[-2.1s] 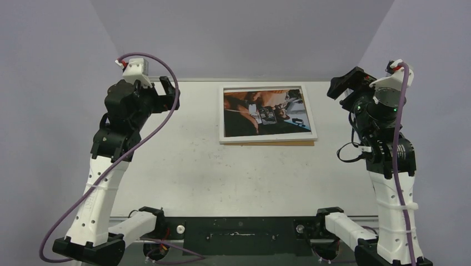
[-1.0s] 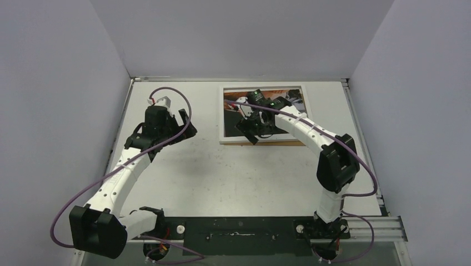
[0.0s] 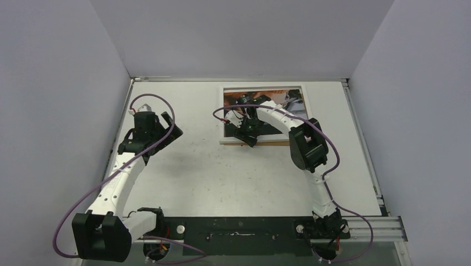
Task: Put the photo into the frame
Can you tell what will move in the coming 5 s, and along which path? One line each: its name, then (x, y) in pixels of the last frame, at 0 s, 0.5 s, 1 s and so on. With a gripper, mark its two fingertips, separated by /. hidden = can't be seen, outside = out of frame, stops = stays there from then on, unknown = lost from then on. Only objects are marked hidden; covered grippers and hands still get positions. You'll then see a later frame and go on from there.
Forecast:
white wooden picture frame: (267, 114) (266, 115) (267, 116) (275, 116) (281, 106) (279, 124) (264, 152) (262, 159) stops
printed photo: (266, 114) (266, 115) (267, 117) (272, 126) stops
robot's left gripper: (165, 144)/(181, 132) (166, 145)/(182, 133) (166, 146)/(183, 134) (172, 149)/(188, 137) (177, 146)/(191, 134) (179, 138)/(193, 126) (189, 141)/(203, 131) (177, 151)/(192, 140) (175, 153)/(191, 142) (175, 157)/(191, 145) (174, 159)/(190, 147)
robot's right gripper: (251, 146)/(254, 136) (252, 144)/(253, 140) (250, 142)/(251, 139) (249, 127)/(251, 123) (256, 100)/(259, 96) (272, 66)/(272, 66) (270, 73)/(270, 73) (244, 152)/(255, 144) (240, 191)/(249, 181) (242, 192)/(248, 184) (242, 188)/(244, 185)

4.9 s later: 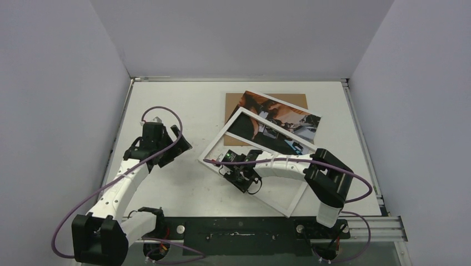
white wooden picture frame: (261, 159) (257, 143) (252, 136) (249, 140) (246, 144) (241, 148) (241, 148) (239, 147) (234, 143) (227, 135) (218, 124)
robot's left gripper: (175, 158)/(191, 147) (179, 158)/(193, 147) (193, 141)/(203, 129) (204, 132)/(210, 123) (205, 132)/(207, 130) (202, 126)/(204, 124) (202, 126)/(204, 124) (202, 126)/(203, 124) (192, 120)/(198, 107) (174, 93)/(180, 76) (165, 110)/(175, 94)
robot's right gripper: (243, 189)/(245, 186) (230, 157)/(233, 155) (221, 146)/(224, 145) (217, 153)/(220, 152) (217, 158)/(220, 156) (217, 166)/(228, 152) (221, 165)/(228, 154) (226, 158)/(229, 154) (225, 151)/(227, 148) (237, 120)/(240, 117) (222, 106)/(226, 105)

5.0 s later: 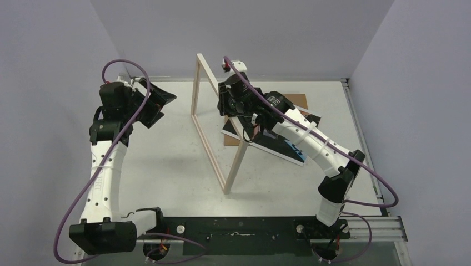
white wooden picture frame: (218, 123) (189, 127) (181, 139) (177, 145) (177, 148) stops
robot's left gripper: (164, 112)/(174, 96) (159, 125)/(172, 110) (159, 133)/(172, 118) (161, 137)/(175, 123) (161, 139)/(176, 126) (162, 139)/(178, 127) (177, 130)/(191, 119) (205, 97)/(219, 90) (208, 95)/(222, 90) (215, 100)/(223, 94) (218, 99)/(224, 93)
robot's right gripper: (221, 105)/(225, 105) (208, 118)/(211, 119) (207, 140)/(209, 142) (207, 153)/(210, 155) (207, 155)/(217, 158) (219, 139)/(231, 140) (270, 126)/(282, 130) (281, 140)/(294, 143) (294, 148)/(307, 153) (303, 148)/(316, 152) (306, 132)/(319, 136)

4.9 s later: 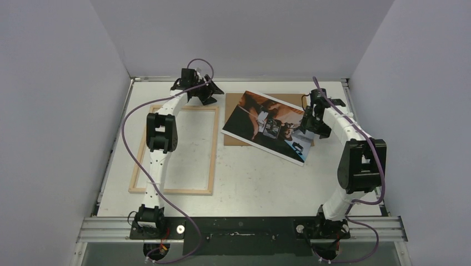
robot's left gripper: (218, 100)/(223, 93) (221, 100)/(226, 93) (225, 101)/(228, 94) (220, 100)/(228, 94) (224, 104)/(232, 99) (227, 106)/(233, 102) (226, 110)/(231, 107) (220, 116)/(225, 113) (216, 96)/(221, 93) (212, 101)/(217, 96) (215, 102)/(221, 97)
robot's right gripper: (306, 134)/(319, 137) (299, 130)/(312, 133) (296, 131)/(309, 134) (295, 131)/(308, 134) (293, 132)/(306, 134) (290, 133)/(302, 135) (262, 127)/(273, 126) (252, 109)/(264, 109) (232, 110)/(245, 108) (225, 107)/(237, 103) (224, 110)/(236, 106)

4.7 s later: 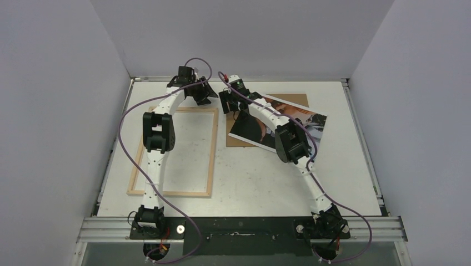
printed photo: (280, 128) (280, 128) (280, 128) (287, 130) (305, 134) stops
robot's left gripper: (212, 101)/(217, 96) (217, 103)/(222, 97) (220, 103)/(224, 97) (220, 102)/(225, 97) (221, 103)/(225, 97) (222, 103)/(227, 98) (223, 103)/(228, 98) (223, 103)/(228, 99) (226, 104)/(230, 101) stops
robot's right gripper: (224, 108)/(236, 105) (223, 112)/(235, 108) (222, 115)/(233, 111) (230, 117)/(243, 114) (247, 125)/(261, 123) (235, 118)/(252, 112) (232, 121)/(249, 117) (229, 128)/(246, 123) (230, 123)/(246, 123) stops

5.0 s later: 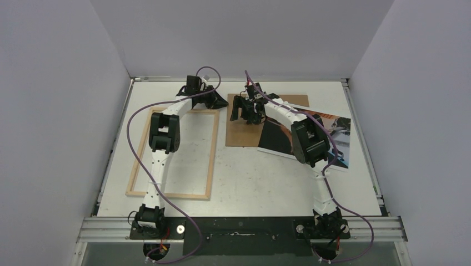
robot's right gripper: (231, 121)/(245, 123) (231, 121)/(245, 123) (231, 121)/(245, 123) (231, 121)/(245, 123) (231, 121)/(245, 123) (231, 121)/(245, 123) (231, 121)/(245, 123) (231, 121)/(245, 123) (232, 121)/(245, 123) (232, 121)/(246, 123) (227, 136)/(242, 130)

